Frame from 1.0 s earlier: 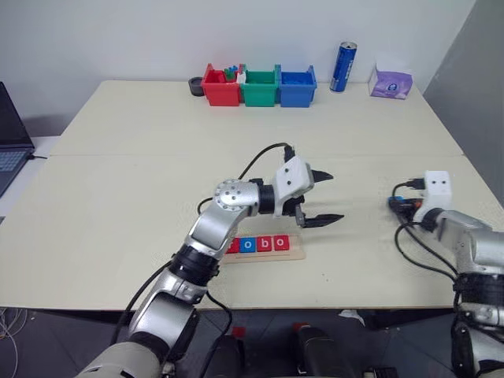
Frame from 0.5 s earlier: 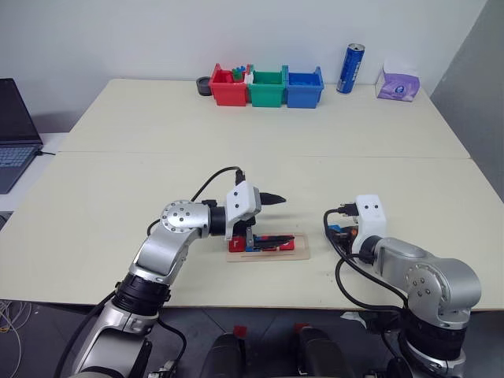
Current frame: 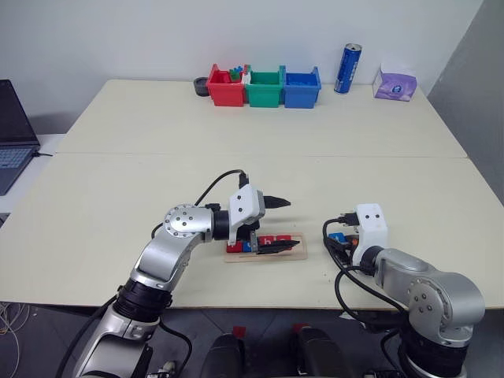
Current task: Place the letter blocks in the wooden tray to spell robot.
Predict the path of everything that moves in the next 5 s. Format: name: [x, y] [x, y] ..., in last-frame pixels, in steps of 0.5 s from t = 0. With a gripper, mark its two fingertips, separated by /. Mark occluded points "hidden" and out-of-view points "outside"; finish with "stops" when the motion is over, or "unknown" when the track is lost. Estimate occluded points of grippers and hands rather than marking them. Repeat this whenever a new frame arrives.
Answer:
blue letter t block: [338, 240] [338, 240] [335, 239] [335, 239] [328, 239] [314, 238] [302, 239] stops
left gripper: [291, 204]/[300, 242] [290, 217]/[295, 257] [289, 219]/[292, 259] [290, 222]/[292, 263] [284, 222]/[286, 263] [269, 220]/[271, 261] [257, 219]/[258, 259] [258, 219]/[260, 259] [260, 218]/[262, 258] stops
right gripper: [342, 236]/[328, 243] [358, 169]/[330, 185] [339, 216]/[333, 247] [334, 225]/[332, 250] [327, 231]/[326, 247] [313, 231]/[312, 247] [302, 231]/[302, 247] [298, 232]/[299, 248] [299, 228]/[300, 249] [302, 220]/[303, 251] [307, 228]/[308, 230]

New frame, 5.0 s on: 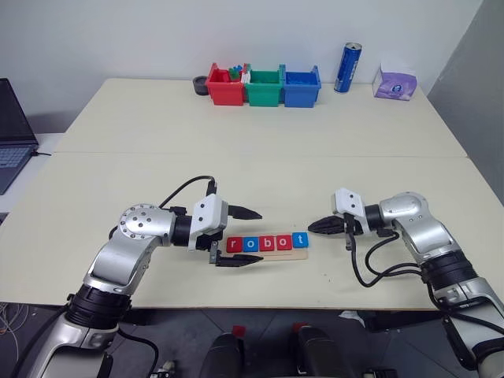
right gripper: [307, 228]/[308, 230] [303, 229]/[304, 231] [308, 226]/[309, 227] [313, 222]/[313, 224] [310, 248]/[311, 250] [296, 258]/[297, 261] [295, 249]/[295, 251] [308, 246]/[309, 248] [304, 236]/[305, 239] [305, 238]/[306, 240] [296, 239]/[297, 241]

